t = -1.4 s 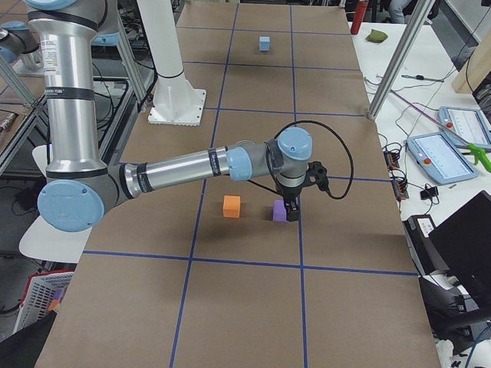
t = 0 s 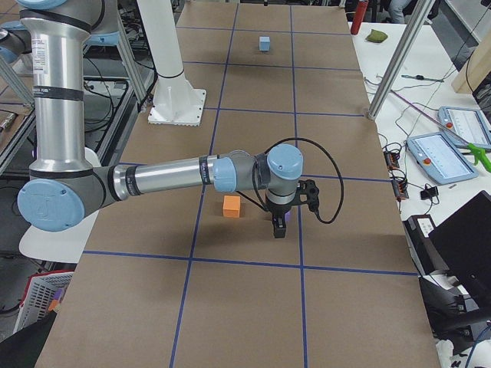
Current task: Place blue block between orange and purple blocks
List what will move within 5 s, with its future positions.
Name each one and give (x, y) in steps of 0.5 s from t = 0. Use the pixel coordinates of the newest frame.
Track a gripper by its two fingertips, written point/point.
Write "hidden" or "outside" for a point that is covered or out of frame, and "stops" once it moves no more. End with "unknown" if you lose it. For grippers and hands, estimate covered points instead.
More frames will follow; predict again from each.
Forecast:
light blue block: (264, 44) (264, 44) (264, 44) (264, 44) (265, 48) (267, 51) (262, 70) (259, 93) (258, 115) (258, 127) (258, 127)
left gripper: outside outside outside (267, 47)/(267, 42) (267, 51)/(267, 46) (268, 54)/(268, 49) (262, 74)/(262, 68) (260, 97)/(259, 91) (259, 120)/(258, 113) (258, 124)/(257, 118) (257, 109)/(256, 104)
right gripper: (279, 237)/(279, 231) (280, 238)/(280, 232) (280, 239)/(280, 232) (281, 239)/(281, 233) (281, 236)/(281, 230) (281, 234)/(281, 228) (279, 227)/(279, 221) (278, 221)/(278, 215) (276, 216)/(276, 210) (274, 205)/(274, 199) (272, 187)/(272, 182)

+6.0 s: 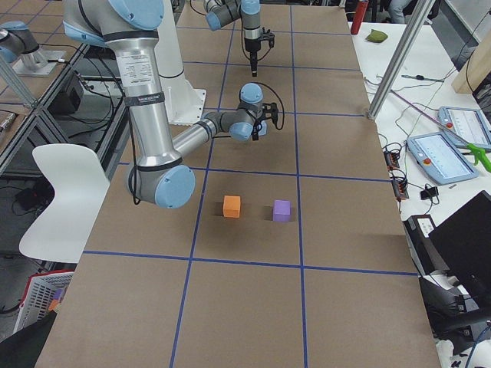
light blue block: (258, 127) (258, 127) (258, 127) (258, 127) (258, 127) (262, 144) (267, 164) (263, 179) (260, 194) (256, 208) (254, 209)
right gripper: (255, 140)/(255, 136) (258, 131)/(258, 126) (259, 131)/(258, 125) (260, 132)/(259, 125) (261, 133)/(259, 125) (263, 150)/(262, 142) (265, 170)/(266, 162) (262, 185)/(263, 177) (258, 200)/(259, 192) (254, 214)/(256, 206) (254, 216)/(255, 207)

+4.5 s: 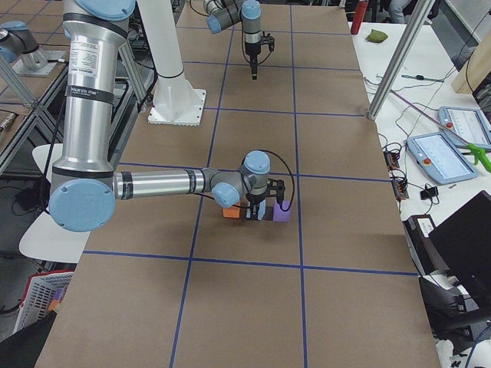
left gripper: (254, 80)/(254, 76) (254, 80)/(254, 76) (255, 78)/(255, 74) (257, 71)/(257, 68) (260, 65)/(260, 61) (267, 39)/(267, 35) (276, 10)/(276, 7) outside outside outside outside
right gripper: (254, 215)/(255, 207) (254, 216)/(255, 207) (254, 218)/(254, 209) (255, 222)/(255, 214) (255, 226)/(256, 219) (269, 235)/(270, 228) (285, 245)/(285, 238) (283, 245)/(283, 238) (281, 245)/(281, 238) (277, 245)/(277, 238) (271, 246)/(271, 240)

